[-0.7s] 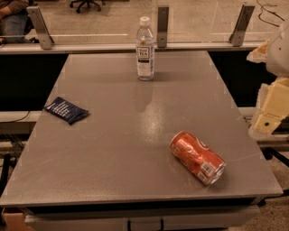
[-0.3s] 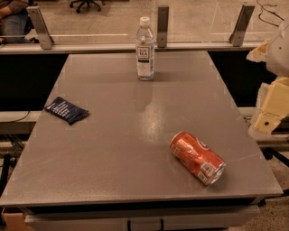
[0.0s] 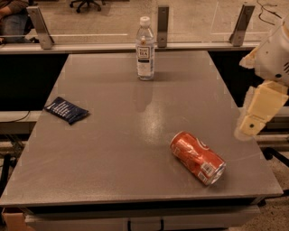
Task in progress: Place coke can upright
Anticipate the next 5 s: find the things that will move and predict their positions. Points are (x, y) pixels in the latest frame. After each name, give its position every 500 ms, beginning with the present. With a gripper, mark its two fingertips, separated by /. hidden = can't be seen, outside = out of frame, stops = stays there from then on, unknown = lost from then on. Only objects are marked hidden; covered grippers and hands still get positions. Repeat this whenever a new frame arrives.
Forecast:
red coke can: (198, 158) (198, 158) (198, 158) (198, 158) (197, 155) (196, 151) (193, 136) (188, 117) (188, 108) (193, 106) (200, 107)
robot gripper: (241, 136)/(241, 64) (209, 150)/(224, 83) (188, 163)/(212, 100) (173, 175)/(204, 116) (170, 171)/(199, 125) (173, 158)/(196, 131) (171, 139)/(190, 120) (167, 118)/(183, 100) (170, 106)/(184, 90) (177, 102)/(189, 86) (187, 104)/(196, 87)

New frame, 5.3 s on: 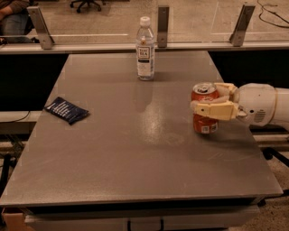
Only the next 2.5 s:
red coke can: (205, 108) (207, 115) (208, 119) stops
robot gripper: (192, 106)/(200, 88) (195, 114)/(202, 94) (196, 119)/(202, 97) (208, 137)/(208, 94) (231, 150)/(229, 87) outside

